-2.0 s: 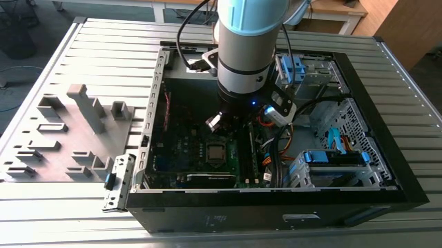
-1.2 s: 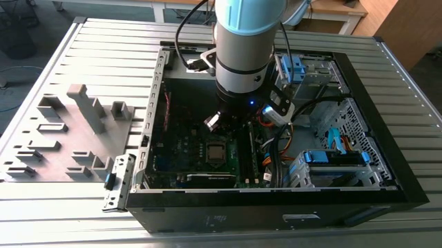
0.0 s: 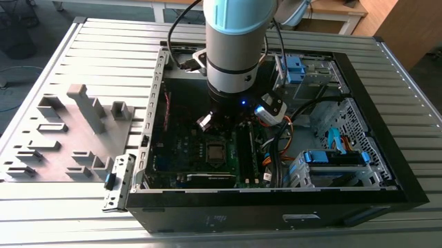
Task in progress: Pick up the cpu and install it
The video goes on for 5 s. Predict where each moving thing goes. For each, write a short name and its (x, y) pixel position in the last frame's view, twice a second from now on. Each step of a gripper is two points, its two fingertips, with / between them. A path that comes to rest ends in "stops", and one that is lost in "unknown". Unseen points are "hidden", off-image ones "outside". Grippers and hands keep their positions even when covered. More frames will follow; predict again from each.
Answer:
gripper: (227, 135)/(226, 135) (225, 136)/(224, 136) (224, 138)/(223, 138) (222, 140)/(221, 140) stops

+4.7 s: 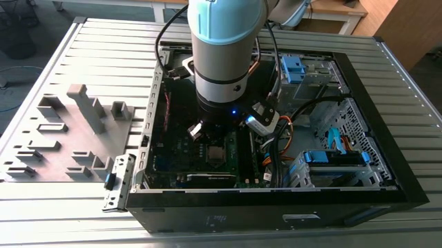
gripper: (220, 142)/(219, 143) (220, 142)/(219, 142) (220, 138)/(220, 139) (221, 134)/(220, 135) (222, 134)/(221, 134) (227, 133)/(226, 134) (235, 133)/(234, 134) (243, 133)/(242, 134) (249, 132)/(248, 133) (249, 129)/(248, 129) (248, 126)/(248, 126)

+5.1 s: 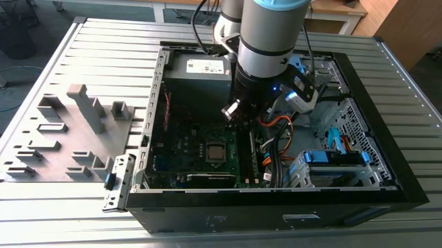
gripper: (248, 125)/(247, 126) (246, 125)/(246, 125) (246, 125)/(246, 125) (245, 123)/(245, 124) (241, 122)/(240, 123) (239, 122)/(238, 122) (236, 122)/(236, 122) stops

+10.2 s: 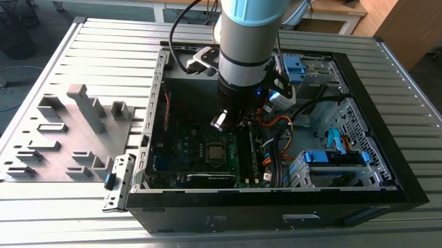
gripper: (233, 131)/(232, 131) (233, 132)/(232, 133) (233, 135)/(232, 135) (233, 136)/(233, 137) (233, 138)/(233, 139) (233, 140)/(232, 141) (232, 143)/(231, 143) (231, 145)/(231, 145) stops

